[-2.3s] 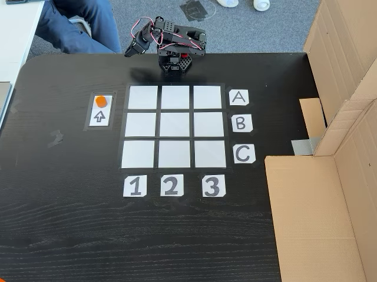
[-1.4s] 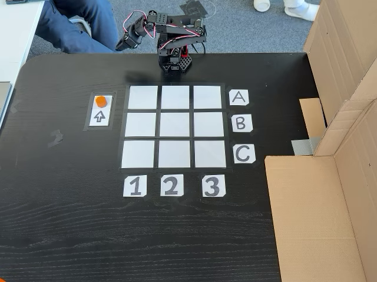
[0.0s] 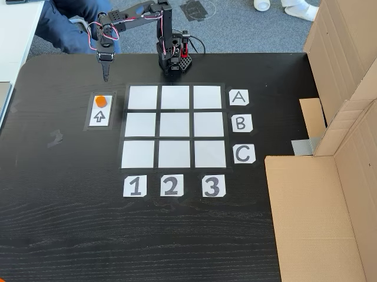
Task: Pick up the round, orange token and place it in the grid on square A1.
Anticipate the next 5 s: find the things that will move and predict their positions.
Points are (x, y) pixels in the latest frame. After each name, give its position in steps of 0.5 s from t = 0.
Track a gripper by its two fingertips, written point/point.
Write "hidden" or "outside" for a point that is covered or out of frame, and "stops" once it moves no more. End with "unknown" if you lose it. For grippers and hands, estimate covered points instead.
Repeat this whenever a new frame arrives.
round orange token: (101, 102) (101, 102) (101, 102) (101, 102) (100, 102) (101, 102) (99, 99) (95, 92) (96, 83) (113, 65) (128, 68)
gripper: (107, 70)/(106, 81) (103, 84)/(103, 94) (105, 95)/(105, 106) (105, 98)/(105, 109) (103, 98)/(103, 109) (101, 97)/(100, 108) (101, 97)/(101, 105) (100, 97)/(100, 103) (95, 80)/(94, 85) (112, 61)/(112, 66) (132, 67)/(134, 72)

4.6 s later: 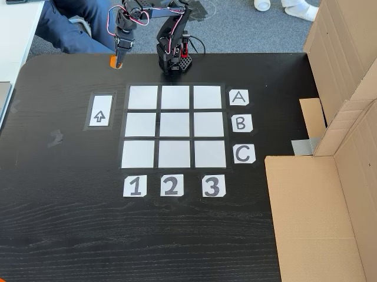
round orange token: (116, 62) (131, 70) (140, 77) (141, 83) (142, 90) (143, 93) stops
gripper: (117, 61)/(118, 66) (136, 69)/(138, 74) (141, 77)/(144, 82) (140, 84)/(143, 89) (142, 90)/(146, 95) (142, 92)/(146, 97) (142, 92)/(146, 97) (142, 92)/(148, 100) (135, 90)/(143, 100) (110, 63)/(115, 73) (106, 22)/(103, 32)

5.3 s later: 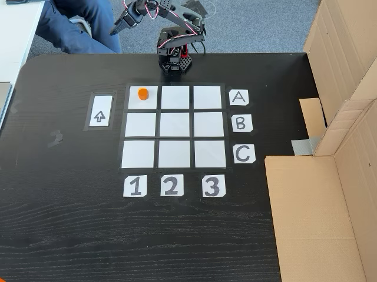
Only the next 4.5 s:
gripper: (115, 27)/(110, 36) (126, 45)/(123, 51) (129, 52)/(128, 54) stops

